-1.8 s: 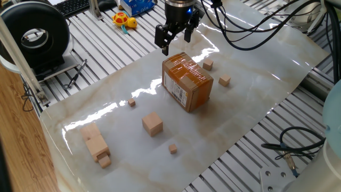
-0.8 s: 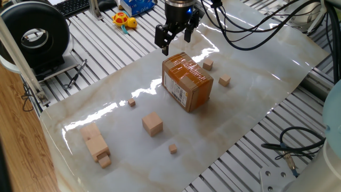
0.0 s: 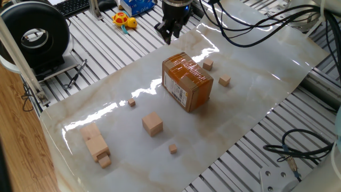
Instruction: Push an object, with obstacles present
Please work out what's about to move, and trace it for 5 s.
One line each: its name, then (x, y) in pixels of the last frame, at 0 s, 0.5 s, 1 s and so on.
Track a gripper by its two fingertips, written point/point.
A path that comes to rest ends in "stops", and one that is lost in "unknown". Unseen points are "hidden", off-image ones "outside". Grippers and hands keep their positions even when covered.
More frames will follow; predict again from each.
gripper: (171, 41)/(171, 41) (169, 36)/(170, 35) (170, 35)/(170, 35) (167, 38)/(168, 38) (155, 46)/(156, 46) (151, 56)/(152, 56) (140, 70)/(141, 70) (134, 80)/(134, 80) (134, 88)/(134, 88) (127, 95)/(128, 95) (126, 97)/(126, 97)

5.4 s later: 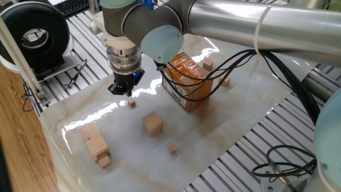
gripper: (128, 94)/(128, 94) (133, 95)/(134, 94) (136, 98)/(136, 98) (136, 103)/(136, 102) (136, 106)/(136, 105) (136, 107)/(136, 107) (134, 105)/(134, 105) (132, 102)/(132, 102) (129, 100)/(130, 100) stops

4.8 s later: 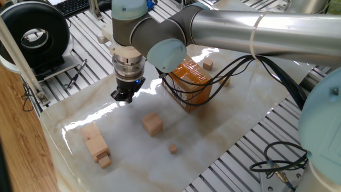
gripper: (129, 100)/(129, 100) (129, 99)/(129, 99) (126, 94)/(126, 94) (124, 92)/(125, 92) (122, 89)/(122, 89) (121, 89)/(121, 89) (122, 88)/(123, 88) (119, 87)/(119, 87) (115, 84)/(115, 84) (109, 85)/(109, 85) (108, 85)/(108, 85)

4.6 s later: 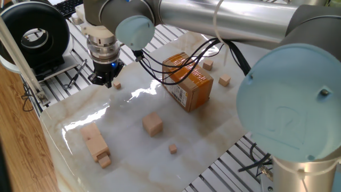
small wooden cube: (117, 85) (118, 85) (119, 84) (122, 83) (123, 83) (124, 82) (132, 77) (139, 73) stops
gripper: (108, 85)/(109, 85) (108, 85)/(108, 85) (111, 86)/(112, 86) (117, 84)/(118, 84) (119, 84)/(119, 84) (117, 84)/(117, 84) (129, 78)/(129, 78) (137, 72)/(137, 72) stops

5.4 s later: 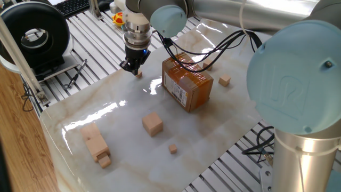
small wooden cube: (139, 74) (139, 74) (143, 71) (152, 67) (156, 65) (157, 64) (162, 62) hidden hidden hidden hidden
gripper: (134, 73)/(134, 73) (132, 75)/(133, 75) (137, 73)/(137, 73) (150, 66)/(151, 66) (151, 66)/(151, 66) (150, 66)/(150, 66) (155, 63)/(156, 63) (165, 59)/(166, 59) stops

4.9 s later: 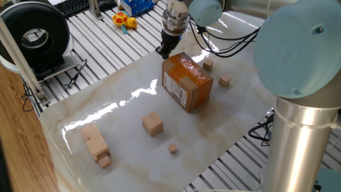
gripper: (164, 58)/(165, 58) (174, 51)/(174, 51) (179, 51)/(179, 51) (180, 52)/(180, 52) (181, 51)/(181, 51) (182, 52)/(182, 52) (179, 51)/(179, 51) (172, 50)/(172, 49) (168, 47)/(168, 47) (166, 48)/(166, 48) (172, 49)/(172, 49)

